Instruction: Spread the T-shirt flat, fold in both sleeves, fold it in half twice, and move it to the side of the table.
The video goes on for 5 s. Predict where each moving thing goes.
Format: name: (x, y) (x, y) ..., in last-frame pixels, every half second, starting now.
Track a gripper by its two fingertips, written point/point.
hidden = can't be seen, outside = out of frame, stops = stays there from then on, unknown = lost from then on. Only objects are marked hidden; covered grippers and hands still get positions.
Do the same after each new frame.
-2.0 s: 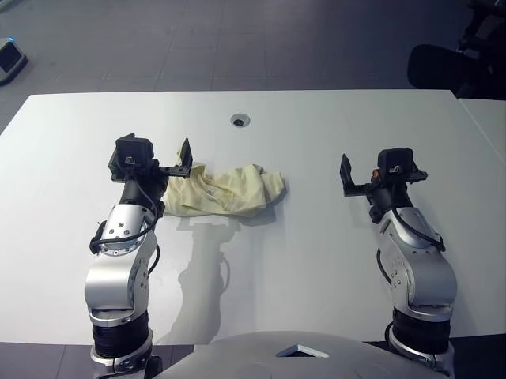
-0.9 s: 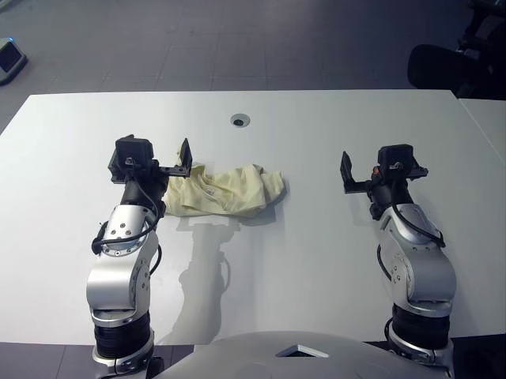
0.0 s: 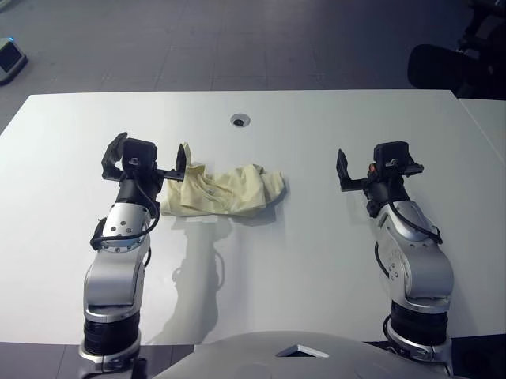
pale yellow T-shirt: (222, 188) (223, 188) (225, 188) (237, 202) (245, 213) (247, 215) stops
left gripper: (126, 133)/(181, 144) (207, 186)/(235, 220) (198, 163)/(244, 186) (204, 161)/(233, 191) (199, 159)/(234, 184) (180, 135)/(225, 157) (176, 133)/(221, 158) (176, 126)/(221, 152) (220, 146)/(234, 185) (243, 157)/(243, 199) (245, 172)/(243, 198)
right gripper: (340, 149)/(398, 145) (339, 148)/(396, 144) (330, 147)/(383, 137) (325, 143)/(376, 132) (285, 188)/(287, 228) (264, 223)/(266, 266) (266, 235)/(268, 257) (271, 240)/(276, 247) (280, 225)/(284, 232) (283, 220)/(288, 226) (283, 220)/(287, 226)

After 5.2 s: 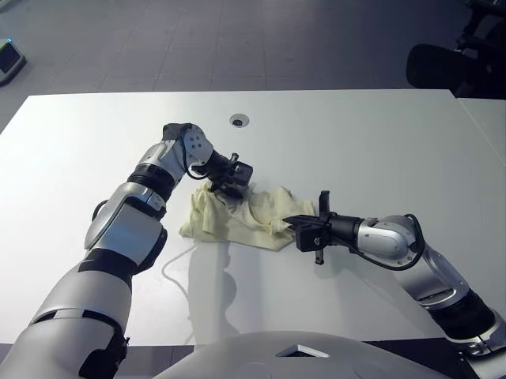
pale yellow T-shirt: (247, 217) (251, 202) (263, 127) (271, 68) (275, 122) (270, 199) (265, 244) (265, 249) (265, 249) (256, 234) (250, 226)
left gripper: (244, 182)/(241, 197) (236, 168)/(235, 171) (229, 127)/(229, 131) outside (219, 148)/(219, 152) (216, 239)/(215, 244) (206, 259)/(203, 278) (207, 193)/(209, 225) (217, 130)/(229, 168) (197, 116)/(212, 155) (168, 111)/(198, 143)
right gripper: (282, 220)/(287, 226) (286, 176)/(290, 182) (289, 117)/(292, 122) outside (329, 124)/(325, 131) (325, 230)/(322, 240) (330, 264)/(336, 286) (324, 211)/(337, 216) (305, 162)/(319, 131) (307, 163)/(316, 129) (308, 139)/(328, 109)

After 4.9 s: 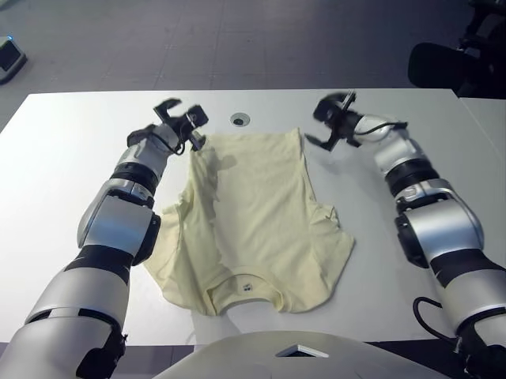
pale yellow T-shirt: (250, 226) (250, 226) (250, 226) (249, 226) (241, 227) (231, 226) (229, 226) (232, 226) stops
left gripper: (180, 101)/(206, 138) (120, 152)/(166, 162) (125, 210)/(158, 212) (144, 237)/(156, 239) (138, 240)/(141, 242) (123, 228)/(126, 230) (137, 222)/(140, 224) (150, 210)/(163, 212) (120, 182)/(158, 185) (105, 166)/(159, 168) (110, 165)/(167, 168)
right gripper: (304, 135)/(319, 102) (323, 156)/(363, 140) (354, 157)/(398, 158) (372, 158)/(417, 167) (376, 158)/(422, 170) (373, 162)/(418, 175) (371, 168)/(416, 183) (357, 183)/(399, 197) (327, 218)/(361, 229) (306, 243)/(329, 250) (303, 252)/(314, 254)

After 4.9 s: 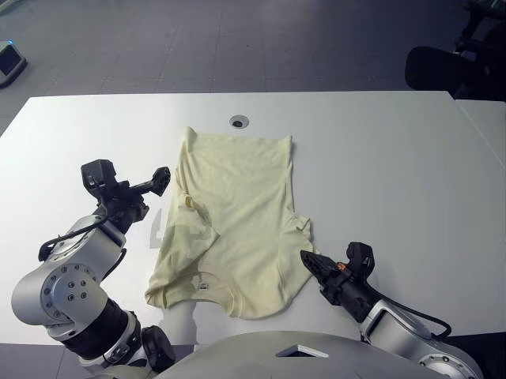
pale yellow T-shirt: (235, 225) (235, 225) (243, 224) (252, 222) (247, 222) stops
left gripper: (110, 165)/(166, 167) (113, 167)/(169, 169) (115, 170)/(171, 172) (117, 173)/(173, 175) (122, 178)/(177, 180) (135, 198)/(179, 211) (184, 255)/(192, 301) (212, 286)/(208, 318) (208, 281)/(204, 308) (205, 276)/(201, 298) (202, 273)/(198, 292)
right gripper: (301, 251)/(313, 253) (310, 256)/(317, 256) (331, 245)/(335, 245) (318, 229)/(322, 228) (282, 216)/(291, 213) (317, 209)/(330, 215) (339, 249)/(338, 296) (305, 256)/(313, 297) (302, 268)/(309, 297) (300, 279)/(305, 297) (298, 287)/(302, 297)

